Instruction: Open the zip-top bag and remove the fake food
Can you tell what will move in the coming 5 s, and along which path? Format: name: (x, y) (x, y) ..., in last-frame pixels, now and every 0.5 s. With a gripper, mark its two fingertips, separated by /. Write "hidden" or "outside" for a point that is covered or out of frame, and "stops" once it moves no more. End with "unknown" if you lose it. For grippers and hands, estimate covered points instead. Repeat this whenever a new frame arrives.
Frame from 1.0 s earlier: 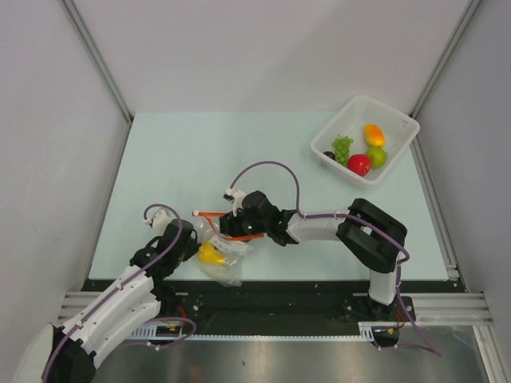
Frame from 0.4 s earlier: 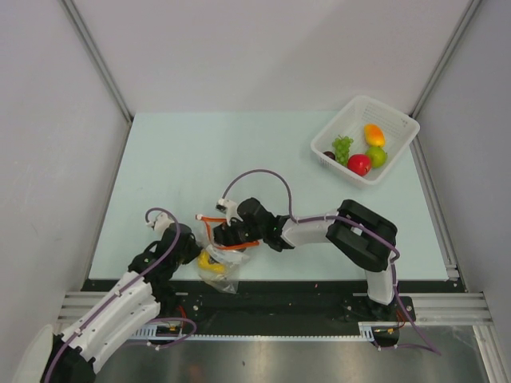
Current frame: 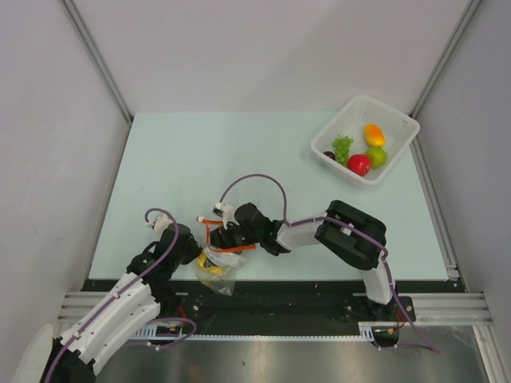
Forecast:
clear zip-top bag with orange zipper: (220, 255) (223, 252) (231, 245) (232, 246) (233, 248) stops
yellow fake pear: (210, 263) (213, 260) (224, 250) (225, 250) (226, 247) (228, 236) (229, 229) (238, 207) (314, 149) (355, 126) (358, 123)
robot's left gripper: (200, 245)/(200, 245) (197, 242)/(201, 239) (206, 227)/(217, 220) (213, 219)/(220, 216) (210, 216)/(213, 214) (211, 218)/(211, 218) (218, 222)/(218, 222) stops
robot's right gripper: (205, 265)/(217, 255) (207, 259)/(218, 252) (217, 248)/(228, 239) (219, 249)/(231, 239) (217, 251)/(229, 240) (221, 243)/(235, 233) (221, 231)/(235, 222) (234, 209)/(250, 200) (316, 137)/(334, 142) (357, 123)/(370, 133) (355, 115)/(367, 126)

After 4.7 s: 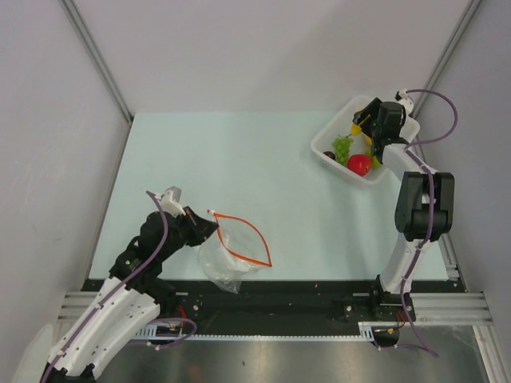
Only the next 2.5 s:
clear zip-top bag with orange zipper: (232, 251) (230, 251) (229, 251) (221, 239) (208, 201) (203, 185)
robot's left gripper: (217, 224)/(217, 224) (216, 225)/(216, 225) (213, 226)/(213, 226) (204, 208)/(204, 208) (190, 166)/(190, 166) (173, 161)/(188, 142)
robot's right gripper: (358, 116)/(371, 126) (352, 120)/(368, 132) (350, 130)/(368, 144) (294, 164)/(317, 168) (286, 210)/(310, 207) (299, 226)/(323, 225)

